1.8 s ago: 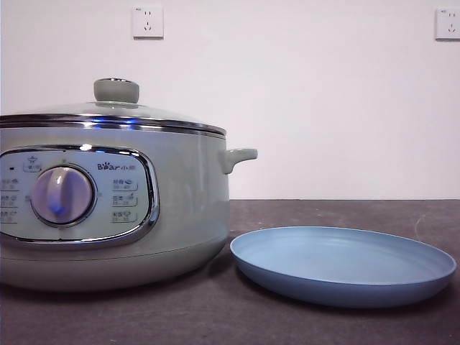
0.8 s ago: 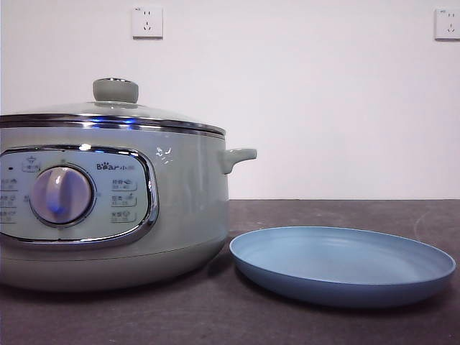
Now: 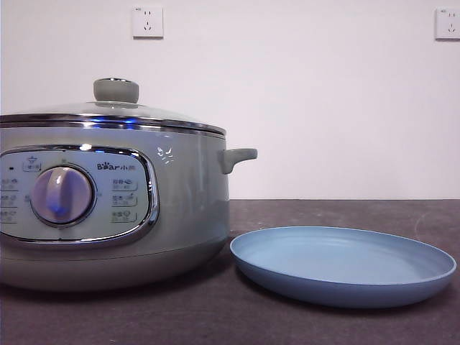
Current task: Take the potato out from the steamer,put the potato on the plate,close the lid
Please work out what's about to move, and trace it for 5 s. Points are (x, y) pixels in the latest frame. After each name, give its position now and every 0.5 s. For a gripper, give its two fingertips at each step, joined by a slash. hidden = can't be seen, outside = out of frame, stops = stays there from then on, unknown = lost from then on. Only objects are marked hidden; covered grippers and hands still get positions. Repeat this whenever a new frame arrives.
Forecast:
glass steamer lid with knob: (114, 112) (114, 112) (114, 112) (114, 112) (114, 112) (114, 112) (114, 112) (114, 112) (115, 77) hidden hidden
left gripper: outside outside outside (89, 17)/(128, 0) (103, 53)/(143, 42) (102, 89)/(143, 81) (96, 102)/(137, 97) (99, 104)/(136, 101) (105, 61)/(139, 60) outside outside

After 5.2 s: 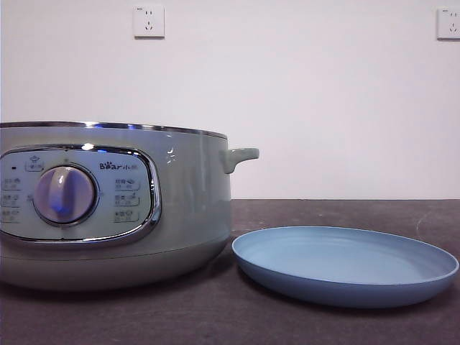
orange-brown potato: hidden hidden hidden hidden hidden hidden (350, 21) (339, 158) (345, 243) (344, 246) (341, 246)
right gripper: outside (112, 85)/(167, 106) (103, 147)/(156, 156) (96, 173)/(147, 178) (100, 178)/(142, 177) outside (322, 22)/(368, 16) (307, 157)/(355, 154) (310, 244)/(359, 236) (307, 243)/(363, 239) (291, 150)/(348, 162)

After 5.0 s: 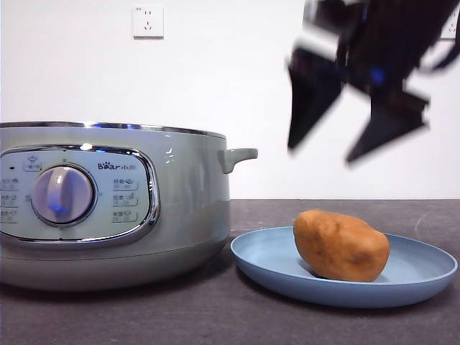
glass steamer lid with knob: hidden (119, 55) (117, 79) (116, 109) stops
left gripper: outside (114, 26)/(150, 30) (111, 56)/(148, 58) (104, 101)/(140, 99) (100, 103)/(138, 101) (96, 103)/(142, 100) (95, 66)/(141, 55) outside outside outside outside

